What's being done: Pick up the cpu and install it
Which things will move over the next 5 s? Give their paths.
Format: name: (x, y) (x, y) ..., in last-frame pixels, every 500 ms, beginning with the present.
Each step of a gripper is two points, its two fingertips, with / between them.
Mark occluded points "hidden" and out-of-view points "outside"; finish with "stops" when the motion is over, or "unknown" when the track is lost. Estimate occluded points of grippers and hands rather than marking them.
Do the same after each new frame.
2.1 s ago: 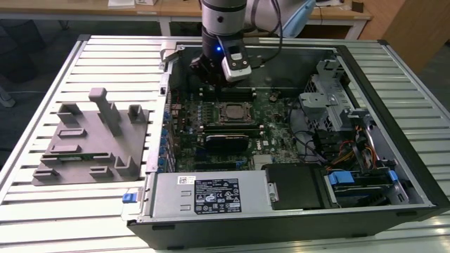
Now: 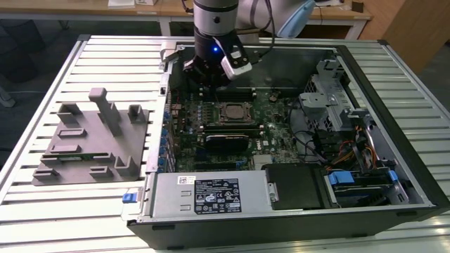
thin metal CPU socket lever: (217, 96) (217, 96) (217, 96) (217, 96) (217, 96) (217, 96) (217, 96) (219, 95) (221, 94) (229, 97) (231, 98)
gripper: (212, 100)/(212, 100) (210, 98)/(210, 98) (208, 95)/(208, 95) (207, 93)/(207, 93) (208, 93)/(208, 93) (209, 92)/(209, 92) (211, 92)/(211, 92) (216, 92)/(215, 92) (219, 92)/(218, 92) (222, 91)/(222, 91) (222, 91)/(222, 91)

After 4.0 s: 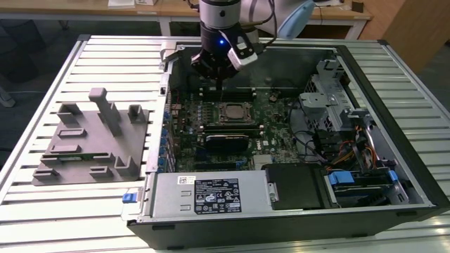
thin metal CPU socket lever: (221, 94) (229, 97) stops
gripper: (219, 92)/(218, 92) (222, 91)/(222, 91) (222, 91)/(222, 91) (224, 91)/(224, 91) (226, 93)/(225, 93) (227, 94)/(227, 94) (229, 95)/(228, 95) (230, 96)/(230, 96) stops

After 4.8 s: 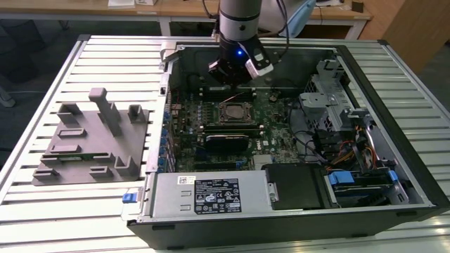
gripper: (232, 96)/(232, 96) (233, 96)/(233, 96) (234, 98)/(234, 98) (235, 99)/(235, 99) (236, 100)/(236, 100) (237, 101)/(237, 101) stops

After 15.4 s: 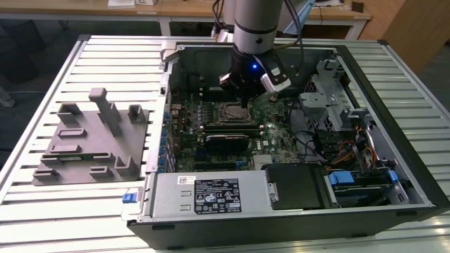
gripper: (243, 109)/(243, 109) (241, 109)/(241, 109) (242, 112)/(241, 112) (242, 113)/(242, 113) (242, 114)/(242, 114) (242, 116)/(242, 116) (242, 119)/(241, 119) (235, 119)/(235, 119) (233, 121)/(233, 121) stops

